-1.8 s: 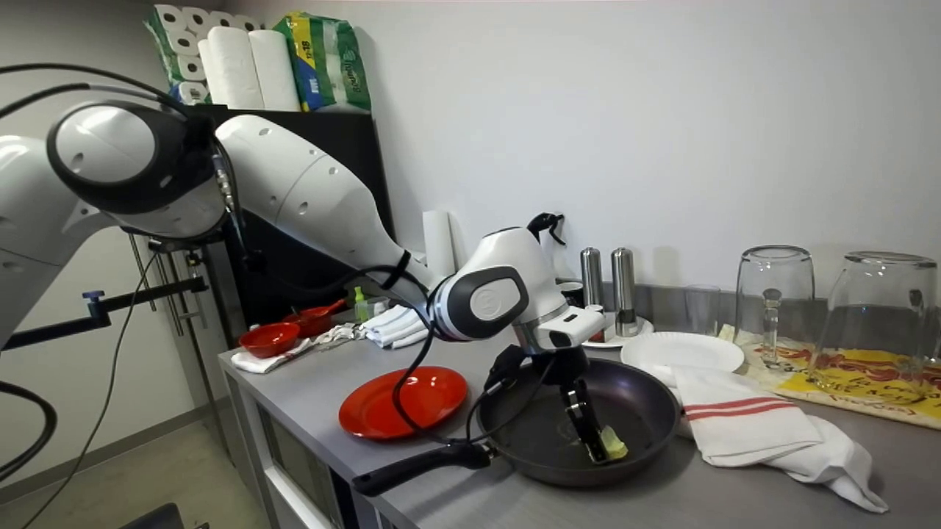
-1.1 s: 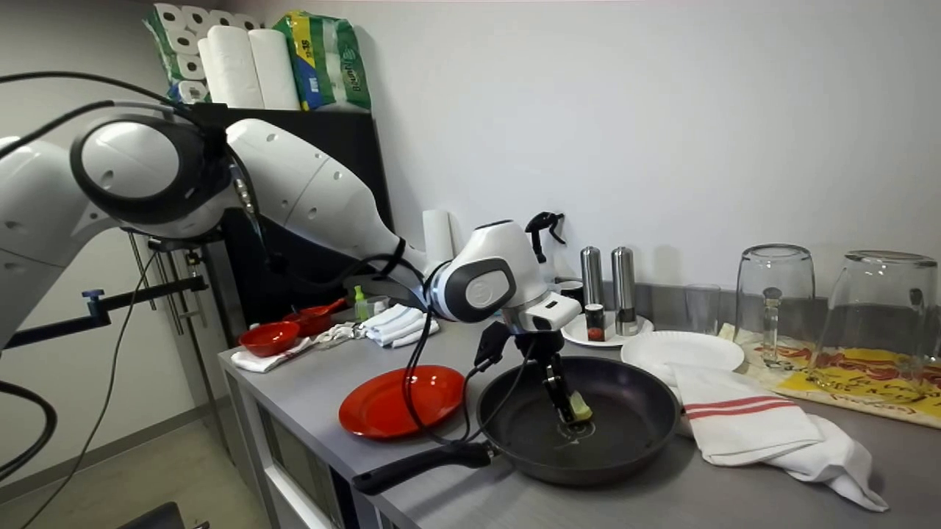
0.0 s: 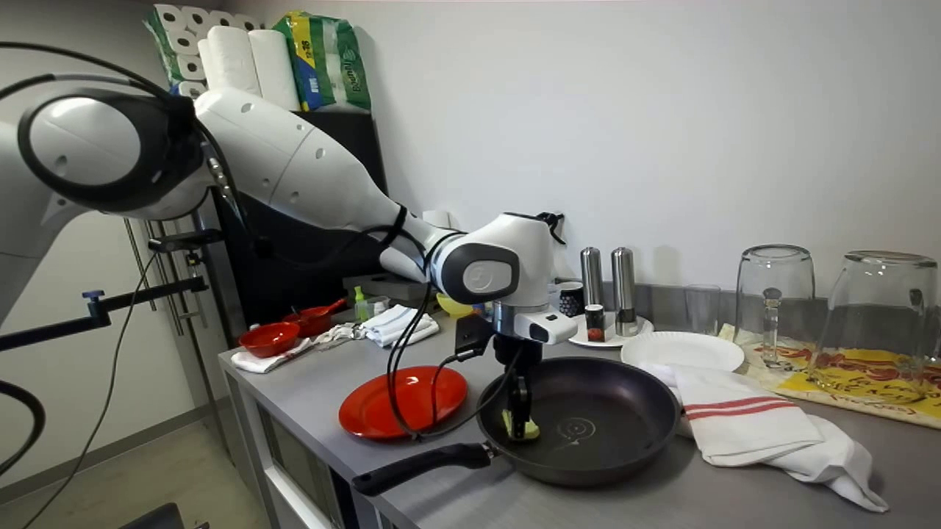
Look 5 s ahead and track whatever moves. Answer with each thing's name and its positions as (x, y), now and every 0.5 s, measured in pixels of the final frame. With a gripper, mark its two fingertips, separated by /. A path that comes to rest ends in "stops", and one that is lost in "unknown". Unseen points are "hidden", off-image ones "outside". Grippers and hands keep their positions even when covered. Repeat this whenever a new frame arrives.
yellow-green sponge: (520, 426) (571, 424) (613, 425) (607, 421) (569, 409) (561, 420) (583, 437) (568, 431) (526, 408) (548, 403) (577, 406)
gripper: (520, 440)/(515, 420) (567, 438)/(560, 420) (618, 440)/(612, 419) (612, 439)/(609, 418) (565, 420)/(562, 399) (559, 432)/(551, 413) (594, 452)/(583, 441) (570, 447)/(564, 432) (526, 423)/(522, 405) (545, 418)/(541, 399) (597, 409)/(591, 392)

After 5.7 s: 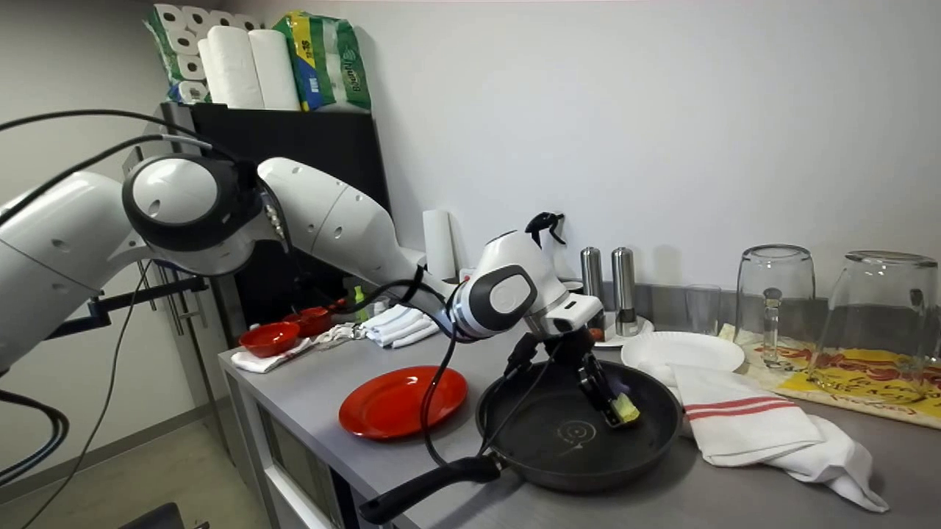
yellow-green sponge: (620, 411) (598, 416) (569, 421) (566, 435) (596, 448) (601, 450) (577, 441) (553, 432) (587, 425) (602, 417) (579, 418)
gripper: (619, 423)/(616, 406) (602, 428)/(597, 406) (561, 425)/(555, 400) (567, 454)/(559, 431) (608, 461)/(595, 445) (597, 466)/(587, 450) (543, 448)/(535, 428) (528, 442)/(522, 421) (588, 440)/(581, 419) (605, 431)/(601, 410) (578, 431)/(574, 413)

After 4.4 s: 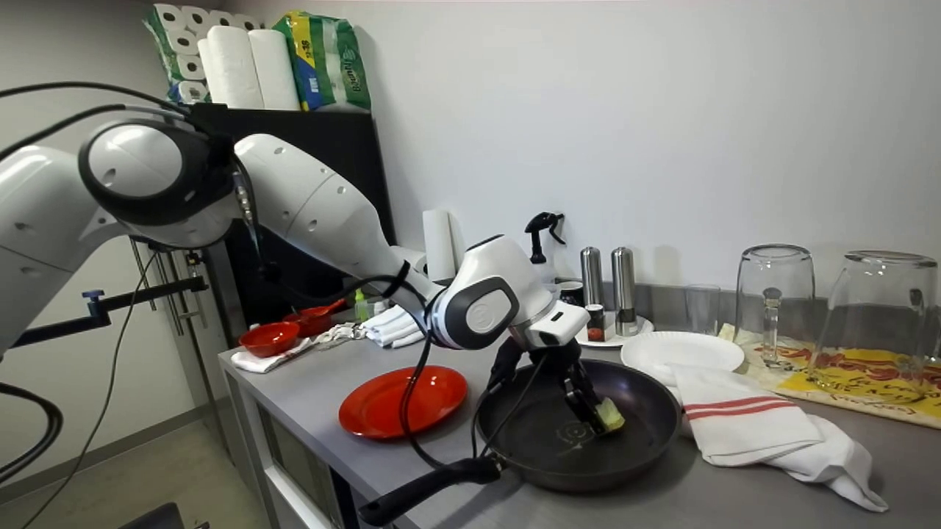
yellow-green sponge: (606, 417) (585, 417) (552, 422) (539, 421) (553, 347) (527, 342) (491, 382) (465, 409) (445, 418) (425, 429) (428, 435)
gripper: (604, 432)/(599, 410) (585, 431)/(581, 412) (551, 439)/(545, 420) (540, 440)/(534, 423) (560, 352)/(546, 343) (537, 348)/(520, 339) (496, 401)/(482, 386) (469, 424)/(457, 406) (453, 430)/(441, 412) (428, 444)/(416, 426) (434, 447)/(420, 431)

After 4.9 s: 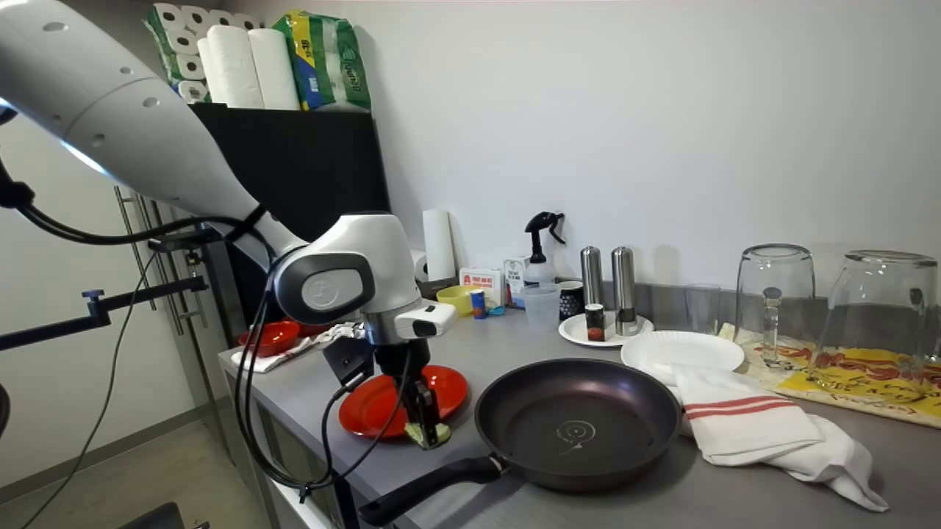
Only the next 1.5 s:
yellow-green sponge: (428, 432) (431, 453) stops
gripper: (434, 445)/(419, 429) (436, 467)/(421, 450) (447, 466)/(426, 443) (452, 434)/(428, 413)

